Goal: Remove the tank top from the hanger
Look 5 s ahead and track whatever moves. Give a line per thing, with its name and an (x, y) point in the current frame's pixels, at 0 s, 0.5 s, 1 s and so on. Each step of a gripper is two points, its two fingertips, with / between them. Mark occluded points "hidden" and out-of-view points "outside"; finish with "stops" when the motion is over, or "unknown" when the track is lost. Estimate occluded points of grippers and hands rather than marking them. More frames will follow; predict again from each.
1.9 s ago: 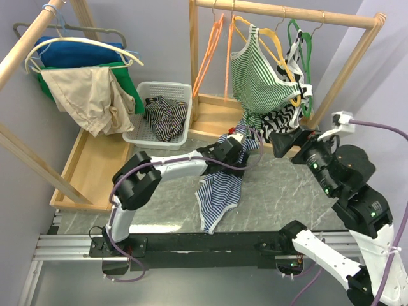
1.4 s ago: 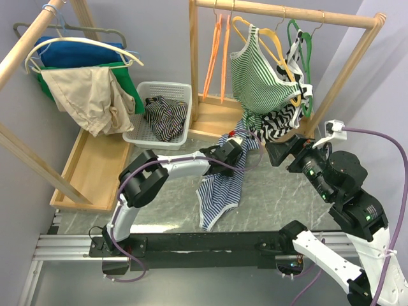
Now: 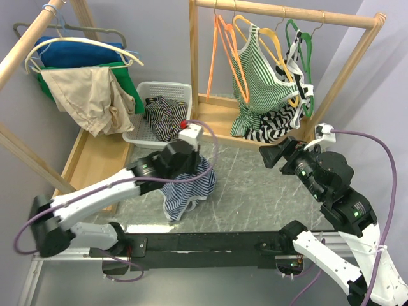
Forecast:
blue striped tank top: (187, 185) (193, 184) (194, 183) (200, 181) (200, 180) (194, 173) (172, 128) (163, 117) (164, 125) (165, 118) (166, 122)
robot's left gripper: (201, 159)/(201, 159) (200, 155)/(219, 159) (182, 168)/(203, 171) (196, 175)/(215, 179) (210, 177)/(212, 178) (193, 158)/(193, 158) (156, 108)/(156, 108) (162, 95)/(162, 95) (164, 127)/(164, 127) (167, 96)/(167, 96) (166, 128)/(167, 127)
robot's right gripper: (259, 145)/(280, 149) (256, 147)/(276, 151) (255, 148)/(275, 151) (252, 149)/(272, 152) (253, 149)/(273, 152) (254, 149)/(275, 152) (254, 150)/(274, 153) (253, 150)/(273, 153) (252, 150)/(272, 153) stops

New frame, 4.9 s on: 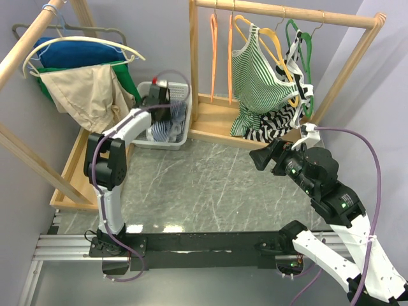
yellow hanger: (269, 59) (269, 59) (269, 59) (269, 59) (269, 59) (267, 55) (266, 54) (265, 54) (267, 55) (271, 54) (265, 50)
robot's left gripper: (168, 118)/(168, 118) (159, 124)/(172, 123) (163, 129)/(184, 128) (185, 163)/(204, 167) (190, 166)/(209, 170) (192, 168)/(211, 172) (192, 168)/(211, 173) (193, 170)/(212, 174) stops
robot's right gripper: (250, 150)/(270, 153) (251, 149)/(271, 152) (270, 118)/(294, 126) (281, 79)/(299, 84) (285, 85)/(303, 87) (285, 86)/(301, 88) (283, 82)/(301, 85) (285, 79)/(301, 81) (277, 90)/(289, 91) (279, 94)/(279, 94) (268, 87)/(269, 87)

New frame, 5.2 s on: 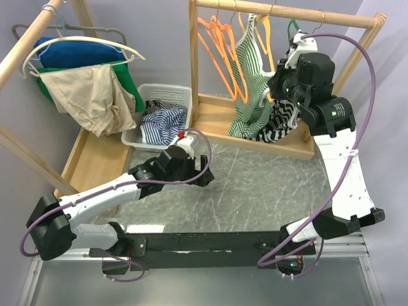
green striped tank top: (252, 82) (260, 92) (262, 123) (257, 149) (244, 156) (234, 155) (230, 154) (229, 154) stops
yellow hanger: (261, 48) (274, 60) (277, 107) (262, 151) (239, 163) (223, 163) (216, 159) (211, 158) (210, 166) stops
robot's left gripper: (195, 172)/(213, 176) (192, 171)/(211, 175) (187, 166)/(207, 169) (185, 157)/(205, 160) (188, 151)/(209, 154) (188, 151)/(210, 153) (171, 147)/(193, 147) (181, 137)/(203, 140) (198, 132)/(219, 138) (203, 132)/(213, 135) (204, 131)/(204, 131)
robot's right gripper: (269, 81)/(270, 81) (281, 94)/(282, 94) (286, 141)/(287, 141) (274, 178)/(275, 178) (259, 189)/(259, 189) (238, 190)/(238, 190) (239, 182)/(240, 182) (235, 182)/(236, 182) (233, 185)/(234, 185) stops

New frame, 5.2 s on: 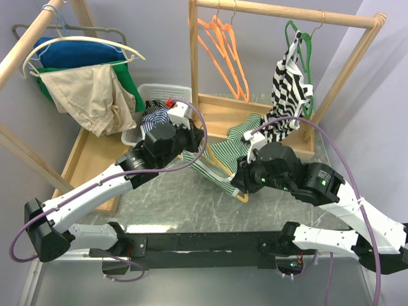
yellow hanger: (208, 166) (209, 168) (210, 168) (211, 167) (211, 167) (212, 164) (218, 159) (223, 155) (226, 152) stops
robot's left gripper: (205, 131)/(205, 131) (207, 133)/(207, 133) (207, 134)/(207, 134) (208, 133)/(208, 133) (208, 133)/(208, 133) (207, 131)/(207, 131) (206, 130)/(206, 130) (189, 122)/(209, 126) (191, 131)/(204, 133) (200, 135)/(210, 137) (204, 134)/(205, 134)
robot's right gripper: (230, 181)/(235, 178) (223, 172)/(230, 168) (234, 176)/(241, 172) (235, 182)/(237, 181) (234, 184)/(241, 180) (240, 191)/(247, 187) (241, 191)/(241, 191) (250, 186)/(250, 186) (252, 186)/(252, 186) stops

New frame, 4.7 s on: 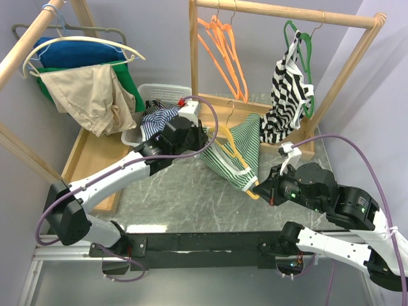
yellow hanger: (228, 152) (227, 153) (227, 154) (227, 155) (228, 153) (229, 151) (230, 149) (230, 147) (218, 159) (211, 165) (210, 166)
robot's left gripper: (205, 136)/(207, 137) (204, 133)/(204, 133) (198, 132)/(211, 134) (204, 134)/(207, 135) (204, 131)/(204, 131) (180, 115)/(180, 115) (182, 124)/(182, 124) (202, 147)/(202, 147) (185, 142)/(203, 147) (201, 126)/(217, 132) (208, 129)/(220, 134)
robot's right gripper: (253, 187)/(253, 187) (253, 188)/(253, 188) (253, 189)/(253, 189) (253, 189)/(253, 189) (254, 190)/(254, 190) (257, 191)/(257, 191) (264, 188)/(264, 188) (259, 184)/(259, 184) (252, 188)/(252, 188) (246, 193)/(246, 193) (245, 193)/(245, 193)

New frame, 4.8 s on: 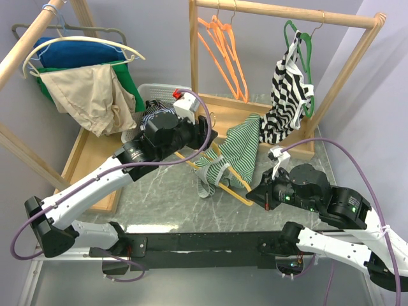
green striped tank top: (231, 156) (230, 156) (230, 156) (230, 156) (229, 156) (229, 156) (229, 156) (230, 156) (231, 157) (234, 163) (234, 173)
yellow hanger: (210, 166) (210, 166) (210, 166) (209, 165) (209, 162) (209, 160) (209, 159) (208, 160) (205, 159) (189, 154) (186, 157)
robot's left gripper: (205, 127)/(217, 132) (211, 132)/(219, 135) (215, 133)/(215, 133) (212, 132)/(212, 132) (210, 129)/(210, 129) (209, 129)/(209, 129) (209, 129)/(209, 129) (209, 131)/(209, 131) (204, 130)/(204, 130) (176, 122)/(176, 122) (172, 125)/(172, 125)
robot's right gripper: (245, 193)/(245, 193) (245, 193)/(245, 193) (246, 194)/(246, 194) (246, 184)/(253, 181) (223, 175)/(232, 173) (222, 166)/(231, 167) (222, 160)/(229, 161) (225, 158)/(225, 158) (246, 157)/(246, 157) (244, 182)/(244, 182) (240, 178)/(253, 177)

